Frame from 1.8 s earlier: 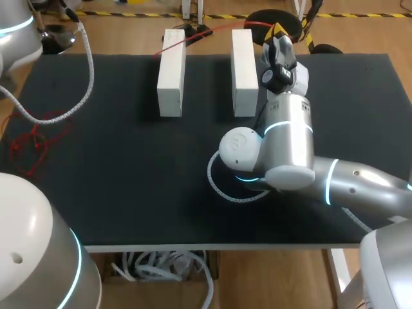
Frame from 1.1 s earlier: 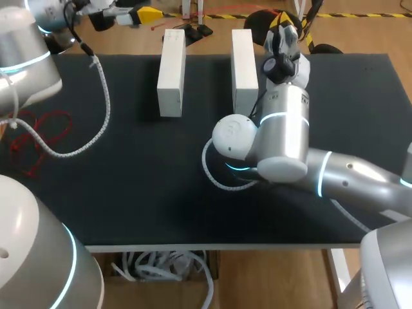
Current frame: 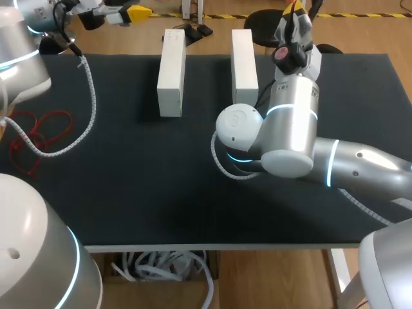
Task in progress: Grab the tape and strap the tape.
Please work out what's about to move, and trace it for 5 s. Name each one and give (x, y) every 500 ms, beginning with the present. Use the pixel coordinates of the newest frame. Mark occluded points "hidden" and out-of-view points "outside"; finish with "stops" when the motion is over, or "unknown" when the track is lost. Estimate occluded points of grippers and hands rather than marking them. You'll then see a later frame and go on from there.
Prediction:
robot's right gripper: (296, 6) outside stops

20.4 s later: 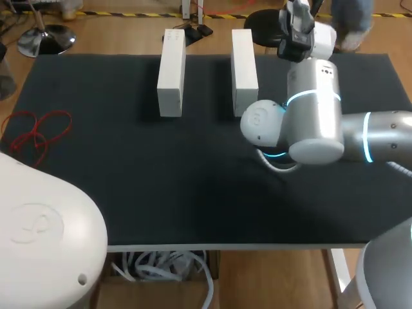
thin red strap: (225, 10) (228, 11) (230, 11) (232, 11) (234, 12) (233, 14) (232, 15) (229, 15) (226, 15) stops

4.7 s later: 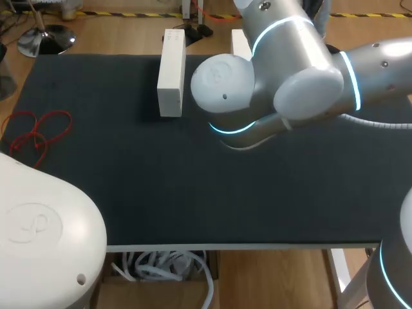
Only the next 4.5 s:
thin red strap: (224, 15) (223, 16) (222, 17) (218, 17) (215, 18) hidden hidden hidden hidden hidden

